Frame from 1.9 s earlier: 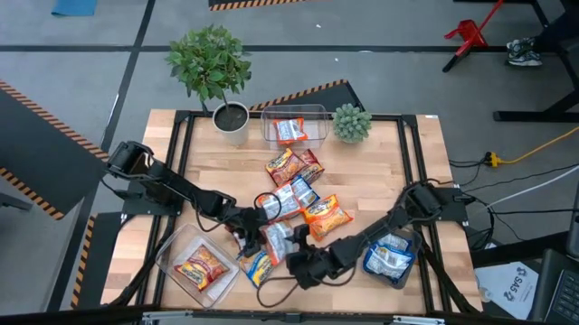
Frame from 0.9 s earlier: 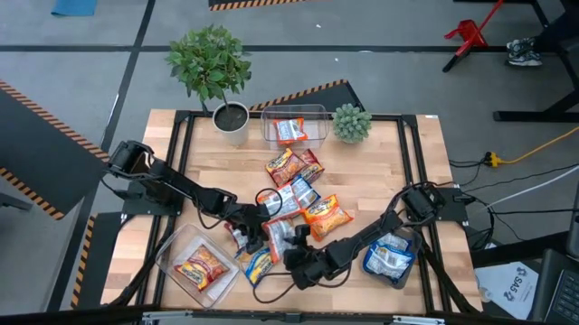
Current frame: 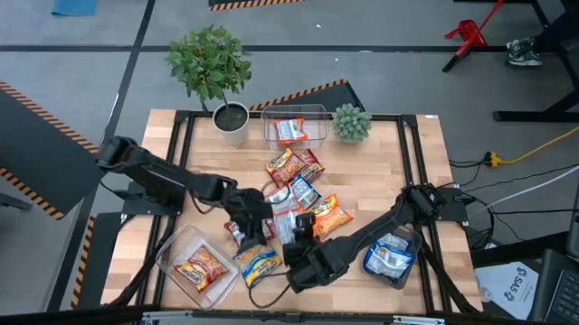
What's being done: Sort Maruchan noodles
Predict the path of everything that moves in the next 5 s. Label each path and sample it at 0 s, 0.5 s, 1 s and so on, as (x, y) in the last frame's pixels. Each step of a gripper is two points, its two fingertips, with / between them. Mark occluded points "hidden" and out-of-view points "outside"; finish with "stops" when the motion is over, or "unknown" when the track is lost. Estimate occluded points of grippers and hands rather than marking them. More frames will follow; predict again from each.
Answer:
orange noodle packet with white label: (289, 227) (289, 172) (301, 135) (306, 123) (306, 126) stops
orange noodle packet with white label: (280, 204) (280, 204) (280, 204) (280, 204) (280, 204) (280, 204) (280, 204) (280, 204) (280, 204) (281, 204) (283, 182)
robot's left gripper: (267, 244)/(267, 244) (251, 197)/(251, 197) (248, 181)/(248, 181) (249, 168)/(249, 168) (249, 167)/(249, 167) (261, 191)/(261, 191) (261, 203)/(261, 203) (263, 207)/(263, 207) stops
robot's right gripper: (294, 230)/(294, 229) (297, 174)/(297, 174) (302, 120)/(302, 120) (307, 123)/(307, 123) (308, 128)/(307, 117) (302, 172)/(304, 159) (288, 203)/(297, 189) (290, 210)/(299, 196) (288, 214)/(298, 201) (288, 214)/(294, 205) (287, 211)/(288, 210)

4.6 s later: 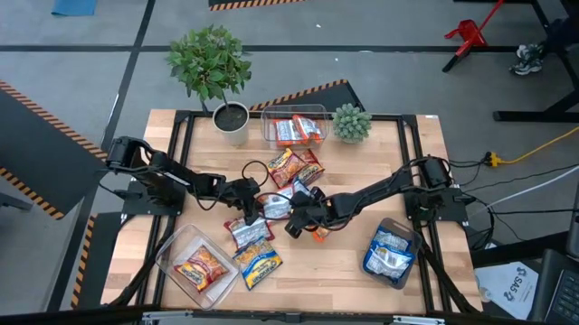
orange noodle packet with white label: (281, 204) (283, 177) (286, 150) (288, 123) (288, 116) (282, 122) (284, 125) stops
robot's left gripper: (263, 208)/(263, 208) (263, 210)/(263, 210) (264, 200)/(264, 200) (263, 196)/(263, 196) (263, 192)/(263, 192) (263, 191)/(263, 191) (263, 191)/(263, 191) (263, 189)/(263, 189) (263, 189)/(263, 189) (270, 190)/(270, 190) (296, 205)/(296, 205)
robot's right gripper: (288, 213)/(293, 206) (288, 210)/(288, 209) (292, 175)/(292, 174) (301, 123)/(301, 122) (295, 113)/(294, 112) (290, 116)/(290, 116) (295, 117)/(291, 107) (288, 114)/(287, 110) (289, 120)/(289, 119) (315, 129)/(314, 127) (333, 188)/(336, 174)

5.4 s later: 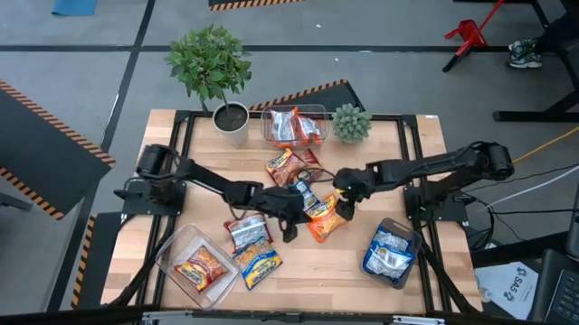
robot's left gripper: (313, 221)/(313, 221) (315, 221)/(315, 221) (312, 221)/(312, 221) (310, 222)/(310, 222) (310, 222)/(310, 222) (308, 219)/(308, 219) (303, 194)/(303, 194) (309, 210)/(309, 210) (315, 216)/(315, 216) (312, 221)/(312, 221) (309, 221)/(309, 221)
robot's right gripper: (335, 207)/(340, 195) (337, 207)/(344, 195) (333, 206)/(342, 197) (333, 209)/(342, 200) (333, 210)/(337, 205) (332, 204)/(332, 204) (317, 184)/(317, 184) (341, 196)/(344, 189) (340, 200)/(349, 187) (335, 208)/(343, 196) (331, 209)/(337, 199)

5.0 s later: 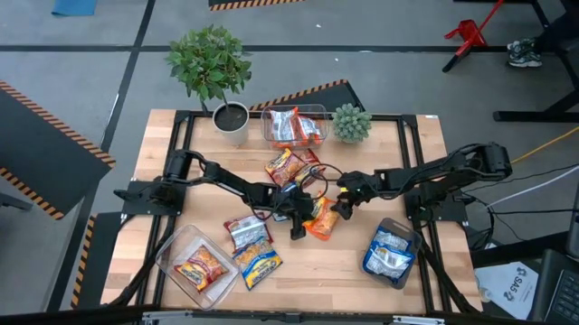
orange noodle packet: (322, 218) (321, 218) (312, 199) (302, 179) (300, 156) (302, 133) (304, 120) stops
robot's left gripper: (309, 221)/(309, 221) (310, 219)/(310, 219) (311, 210)/(311, 210) (299, 176)/(299, 176) (275, 144)/(275, 144) (273, 143)/(273, 143) (273, 143)/(273, 143) (273, 143)/(273, 143) (272, 147)/(272, 147) (280, 161)/(280, 162) (280, 174)/(282, 181)
robot's right gripper: (331, 209)/(337, 199) (329, 215)/(332, 208) (329, 212)/(329, 212) (312, 191)/(312, 191) (314, 117)/(314, 117) (308, 109)/(308, 109) (314, 121)/(316, 120) (314, 110)/(318, 105) (308, 121)/(308, 121) (306, 111)/(306, 110) (317, 161)/(320, 145)

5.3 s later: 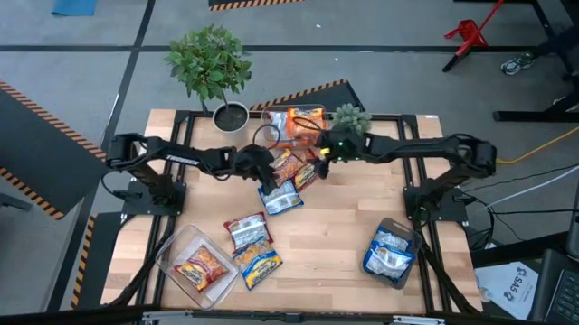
dark red noodle packet: (285, 167) (285, 168) (286, 168) (286, 169) (264, 187) (241, 205) (226, 225) (222, 249) (218, 266) (215, 275) (215, 280)
robot's left gripper: (277, 172)/(280, 178) (278, 173)/(282, 178) (279, 177)/(283, 182) (279, 177)/(282, 182) (271, 171)/(274, 175) (236, 156)/(235, 159) (195, 141)/(189, 144) (195, 144)/(190, 148) (196, 145)/(191, 149) (196, 146)/(192, 149) (205, 155)/(203, 158)
robot's right gripper: (306, 161)/(312, 148) (295, 166)/(302, 154) (290, 170)/(298, 160) (289, 169)/(291, 165) (286, 165)/(288, 162) (260, 186)/(261, 182) (226, 230)/(225, 223) (224, 258)/(223, 252) (227, 265)/(224, 259) (229, 268)/(223, 259) (229, 266)/(221, 254)

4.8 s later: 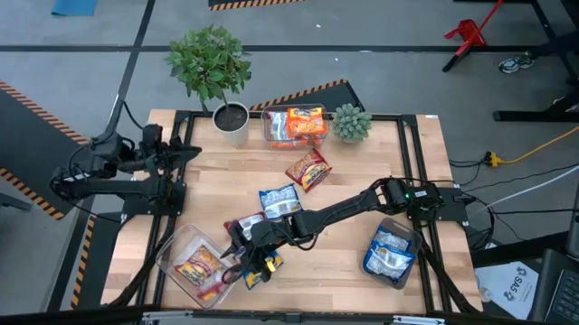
dark red noodle packet: (308, 170) (308, 170) (308, 170) (307, 171) (307, 172) (299, 176) (297, 177) (297, 177) (296, 176) (295, 176) (291, 179)
blue noodle packet with white label: (280, 202) (280, 202) (280, 202) (280, 202) (280, 202) (277, 207) (275, 209) stops
robot's left gripper: (201, 150)/(198, 153) (207, 170)/(206, 172) (224, 166)/(225, 170) (262, 168)/(264, 173) (276, 171)/(279, 176) (277, 170)/(279, 175) (283, 173)/(286, 178) (280, 178)/(283, 182) (278, 178)/(281, 182) (278, 178)/(281, 182) (273, 168)/(276, 172)
robot's right gripper: (230, 270)/(222, 258) (238, 260)/(230, 248) (301, 193)/(299, 181) (319, 177)/(323, 166) (308, 179)/(313, 170) (287, 194)/(289, 185) (304, 182)/(309, 173) (310, 175)/(318, 168) (304, 173)/(316, 165) (295, 176)/(303, 171) (291, 173)/(293, 172)

